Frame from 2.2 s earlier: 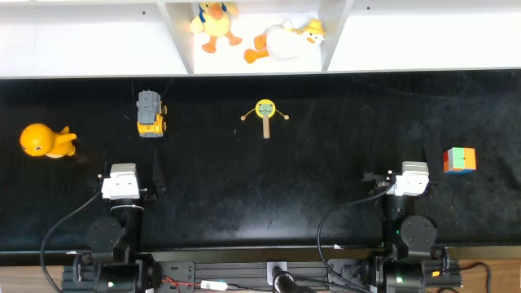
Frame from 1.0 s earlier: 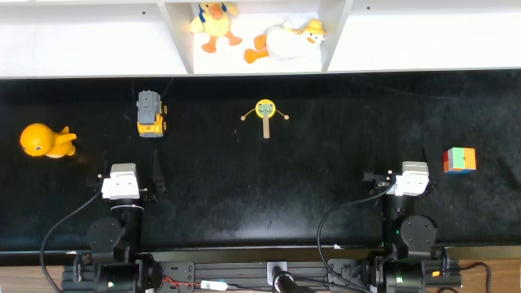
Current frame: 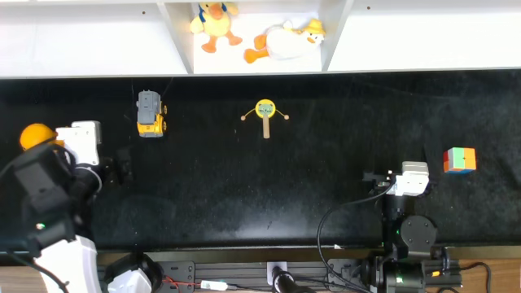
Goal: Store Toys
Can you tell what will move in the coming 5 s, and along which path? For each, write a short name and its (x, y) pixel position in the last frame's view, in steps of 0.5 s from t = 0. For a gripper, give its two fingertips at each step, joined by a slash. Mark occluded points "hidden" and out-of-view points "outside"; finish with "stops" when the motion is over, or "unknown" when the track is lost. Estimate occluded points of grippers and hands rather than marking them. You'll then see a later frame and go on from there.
orange dinosaur toy: (48, 142) (48, 142) (48, 142) (48, 142) (49, 142) (53, 121) (56, 89) (48, 65) (50, 58) (55, 56) (57, 54)
robot's left gripper: (90, 149)/(133, 146) (36, 157)/(86, 153) (2, 166)/(50, 154) (14, 148)/(56, 140) (29, 144)/(43, 142) (27, 140)/(29, 140) (45, 85)/(47, 85) (35, 65)/(37, 65) (38, 63)/(40, 63) (44, 58)/(47, 57) (42, 56)/(55, 52)

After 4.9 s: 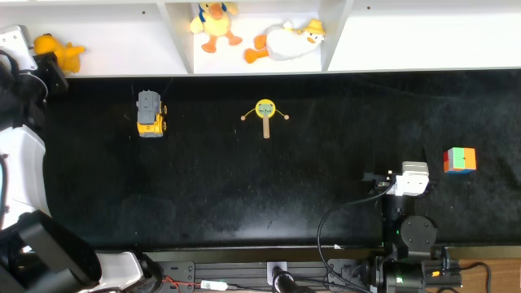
grey and yellow toy truck: (151, 115) (151, 115) (151, 115) (151, 115) (151, 115) (151, 115) (148, 119) (146, 124) (146, 117) (149, 85) (152, 59)
robot's left gripper: (46, 56)/(53, 54) (28, 57)/(66, 46) (27, 58)/(68, 46) (17, 69)/(61, 54) (95, 136)/(134, 125) (134, 123)/(170, 120) (138, 120)/(164, 118) (141, 120)/(158, 118) (130, 129)/(148, 127) (136, 84)/(156, 84) (137, 57)/(160, 58)

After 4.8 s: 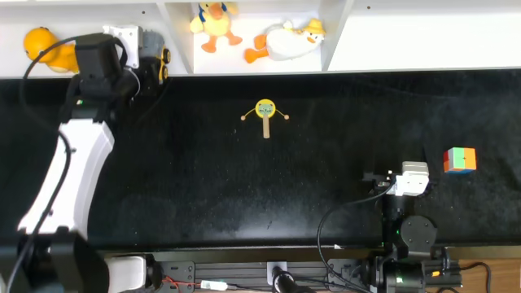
robot's left gripper: (138, 61)/(158, 62) (121, 63)/(163, 63) (101, 118)/(148, 115) (108, 146)/(153, 143) (114, 152)/(158, 150) stops
robot's right gripper: (374, 145)/(422, 147) (374, 145)/(422, 147) (374, 145)/(422, 147) (374, 145)/(422, 147) (374, 145)/(422, 147) (374, 145)/(422, 147) (371, 147)/(418, 148) (325, 170)/(364, 162) (282, 163)/(321, 161) (258, 140)/(295, 139) (254, 133)/(287, 132)

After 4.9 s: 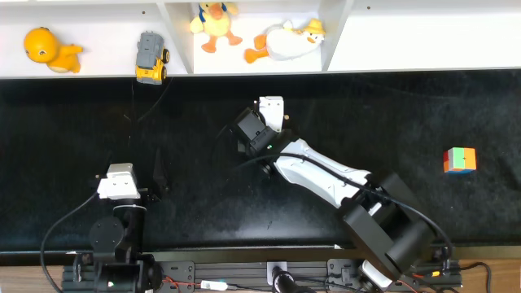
yellow rattle drum: (265, 116) (265, 116) (285, 120) (359, 135) (378, 76) (369, 38) (364, 34) stops
robot's right gripper: (253, 133)/(289, 132) (265, 131)/(275, 131) (275, 134)/(280, 134) (361, 159)/(366, 160) (381, 98)/(386, 98) (370, 58)/(375, 58) (359, 60)/(374, 58) (355, 138)/(399, 133) (357, 182)/(402, 178) (367, 156)/(400, 156) (417, 142)/(463, 148)

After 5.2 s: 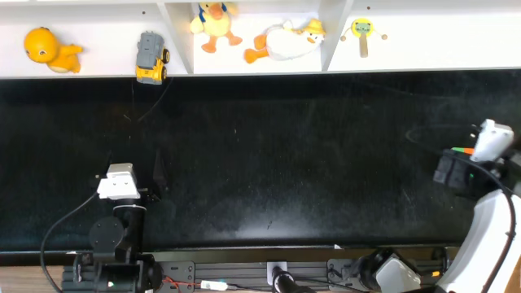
multicolored puzzle cube: (459, 160) (459, 160) (459, 160) (459, 160) hidden (458, 160) (454, 142) (460, 92) (464, 60) hidden hidden
robot's right gripper: (441, 165)/(489, 174) (459, 174)/(504, 176) (452, 171)/(495, 171) (442, 164)/(483, 164) (445, 160)/(480, 162) (452, 161)/(471, 163) (446, 142)/(467, 144) (469, 81)/(492, 84) (457, 54)/(478, 57) (450, 46)/(493, 52) (424, 85)/(469, 92)

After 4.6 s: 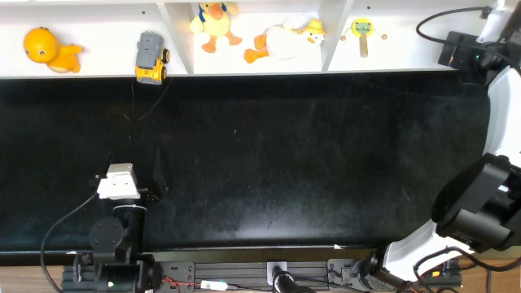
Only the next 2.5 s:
robot's right gripper: (448, 48)/(491, 54) (421, 98)/(466, 106) (359, 144)/(402, 145) (361, 148)/(405, 147) (370, 145)/(418, 146) (370, 145)/(418, 146)

